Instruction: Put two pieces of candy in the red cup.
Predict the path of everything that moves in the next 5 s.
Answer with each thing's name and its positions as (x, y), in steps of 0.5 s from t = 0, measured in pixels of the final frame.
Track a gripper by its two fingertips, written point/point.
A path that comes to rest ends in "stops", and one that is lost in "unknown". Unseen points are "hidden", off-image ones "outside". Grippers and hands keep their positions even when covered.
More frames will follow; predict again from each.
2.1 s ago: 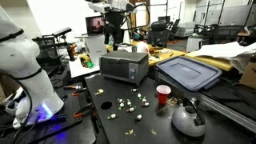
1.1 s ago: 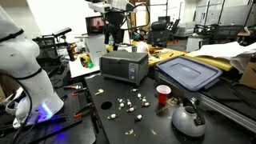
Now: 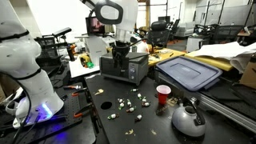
green, white and brown wrapped candy: (131, 110) (131, 110) (131, 110) (131, 110) (131, 110) (131, 110) (131, 110) (131, 110) (131, 110) (131, 107) (130, 102)
gripper: (121, 75)/(116, 68) (125, 87)/(120, 80) (127, 99)/(123, 92) (134, 108)/(129, 100) (139, 111)/(134, 102) (140, 112)/(135, 103) (139, 112)/(134, 103) (137, 113)/(134, 104) (134, 113)/(132, 103) (133, 109)/(132, 105) (130, 107)/(130, 105)

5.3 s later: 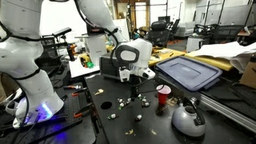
green, white and brown wrapped candy: (130, 100) (137, 90) (147, 83) (153, 80) (158, 85) (160, 82) (162, 79) (165, 81) (164, 85) hidden hidden
gripper: (133, 101)/(132, 99) (140, 90)/(139, 89) (150, 83)/(149, 82) (157, 79)/(156, 78) (161, 84)/(160, 83) (163, 82)/(162, 81) (165, 75)/(163, 75) (169, 79)/(167, 79) (168, 83)/(166, 83) (170, 81)/(166, 80) (170, 80)/(161, 78)

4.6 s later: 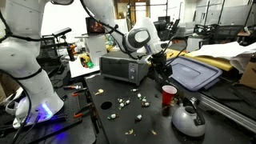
red plastic cup: (168, 94) (168, 95) (167, 95) (167, 95) (167, 95) (167, 95) (167, 95) (168, 96) (168, 96) (164, 94) (160, 94)
gripper: (171, 81)/(166, 80) (168, 80)/(159, 78) (158, 82)/(149, 78) (159, 85)/(148, 81) (160, 85)/(148, 82) (166, 86)/(154, 83) (171, 90)/(158, 86) (172, 92)/(159, 88) (171, 98)/(159, 93) (164, 93)/(159, 91) (156, 91)/(156, 91)

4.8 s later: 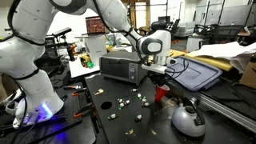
red plastic cup: (161, 93) (160, 96) (159, 96) (155, 96) stops
gripper: (158, 91)/(157, 91) (156, 94)/(156, 94) (156, 94)/(155, 94) (155, 94)/(151, 92) (159, 86)/(148, 84) (153, 81)/(142, 78) (144, 92)/(135, 86) (138, 101)/(130, 93) (135, 115)/(128, 105) (143, 122)/(134, 112) (147, 124)/(141, 117)

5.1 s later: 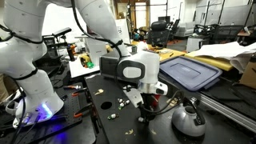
dark and white wrapped candy: (141, 119) (142, 117) (143, 106) (146, 95) (149, 86) (153, 83) (154, 84) (156, 86) hidden hidden hidden
gripper: (147, 123)/(143, 118) (148, 114)/(148, 114) (148, 103)/(148, 103) (152, 90)/(152, 90) (154, 83)/(154, 83) (157, 79)/(157, 79) (158, 81)/(158, 81) (160, 81)/(160, 81) (163, 82)/(159, 81) (158, 77)/(150, 74) (150, 72)/(142, 68)

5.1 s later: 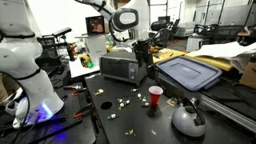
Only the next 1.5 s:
gripper: (149, 71)/(141, 67) (141, 65)/(134, 61) (136, 59)/(129, 55) (135, 54)/(127, 51)

